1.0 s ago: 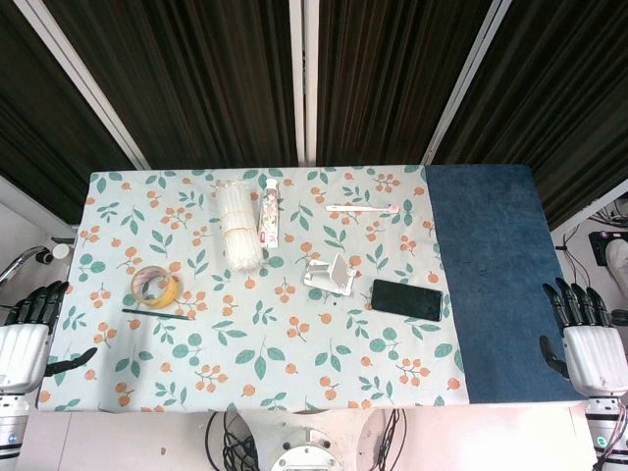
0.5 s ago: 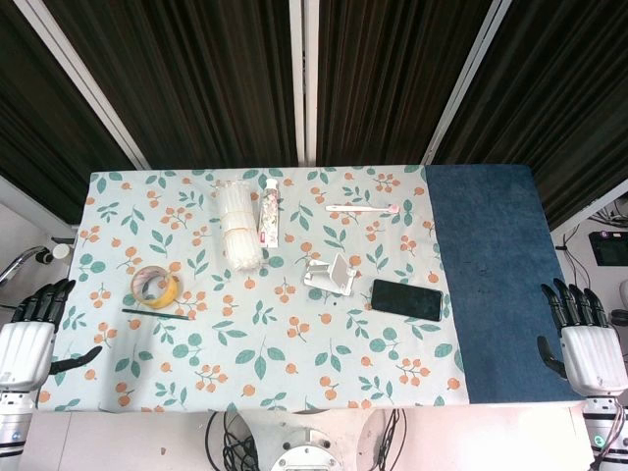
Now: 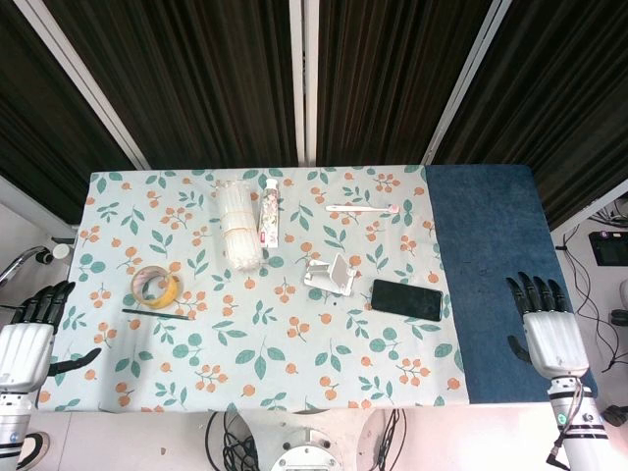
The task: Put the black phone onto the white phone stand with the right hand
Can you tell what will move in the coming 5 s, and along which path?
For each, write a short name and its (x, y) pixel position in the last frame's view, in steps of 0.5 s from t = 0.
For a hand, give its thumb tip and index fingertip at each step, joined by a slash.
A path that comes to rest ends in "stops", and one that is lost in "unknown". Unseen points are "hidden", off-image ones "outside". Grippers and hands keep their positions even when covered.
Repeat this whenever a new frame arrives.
black phone: (406, 300) (406, 300) (406, 300) (406, 300) (406, 300) (406, 300) (406, 300) (405, 296) (409, 288) (400, 274) (381, 256)
left robot hand: (100, 349)/(75, 283) (99, 355)/(75, 287) (102, 356)/(79, 289) (102, 358)/(80, 291) (96, 361)/(73, 293) (98, 363)/(76, 295) (101, 365)/(78, 298) stops
right robot hand: (510, 337)/(507, 279) (464, 331)/(460, 266) (426, 324)/(427, 264) (403, 322)/(406, 264) (396, 321)/(397, 274) (397, 320)/(398, 278) (397, 316)/(397, 279) (395, 312)/(395, 275) (398, 304)/(399, 267) (389, 291)/(393, 251) (370, 273)/(375, 231)

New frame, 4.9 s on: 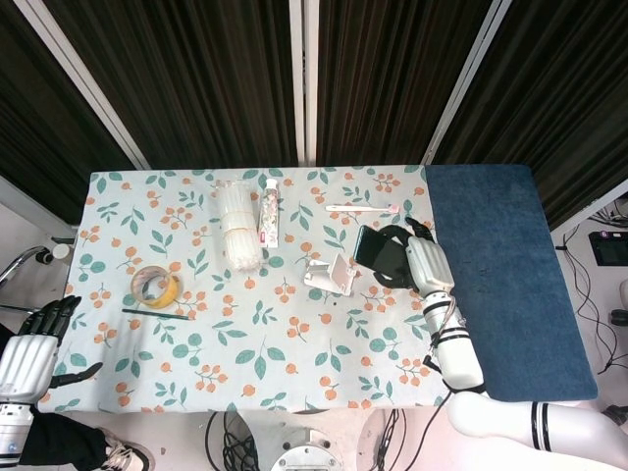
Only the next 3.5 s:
black phone: (387, 257) (361, 249) (350, 258) (344, 263) stops
left robot hand: (102, 364)/(81, 297) (99, 364)/(77, 298) (93, 367)/(71, 301) (87, 369)/(63, 303) (81, 370)/(56, 304) stops
right robot hand: (375, 274)/(380, 232) (352, 268)/(357, 227) (343, 275)/(350, 236) (335, 276)/(344, 242) (333, 276)/(342, 242) (333, 277)/(342, 243) (332, 279)/(340, 245) (331, 282)/(338, 246)

